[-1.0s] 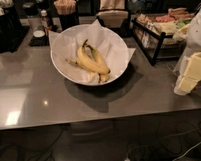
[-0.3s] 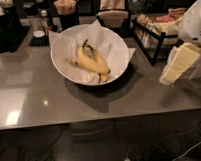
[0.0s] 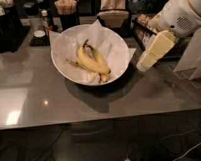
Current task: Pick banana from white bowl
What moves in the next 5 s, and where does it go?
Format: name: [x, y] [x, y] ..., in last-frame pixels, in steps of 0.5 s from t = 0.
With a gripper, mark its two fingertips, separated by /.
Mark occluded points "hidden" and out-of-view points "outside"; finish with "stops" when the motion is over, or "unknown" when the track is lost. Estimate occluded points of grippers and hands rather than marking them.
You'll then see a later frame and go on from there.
robot gripper: [141, 69]/[139, 66] [124, 61]/[123, 58] [116, 59]/[115, 56] [101, 65]/[100, 62] [93, 68]/[92, 64] [90, 66]/[92, 60] [83, 68]/[90, 55] [79, 71]/[89, 54] [76, 74]/[88, 56] [78, 74]/[88, 59] [81, 74]/[89, 61]

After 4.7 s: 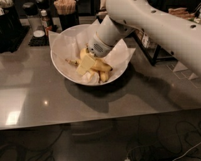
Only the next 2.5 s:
yellow banana: [93, 62] [93, 63] [92, 64] [95, 63] [97, 55] [103, 55]
robot gripper: [79, 74]/[89, 60] [82, 74]/[89, 61] [84, 73]/[90, 62] [87, 70]/[92, 60] [91, 62]/[95, 52] [100, 64]/[102, 52]

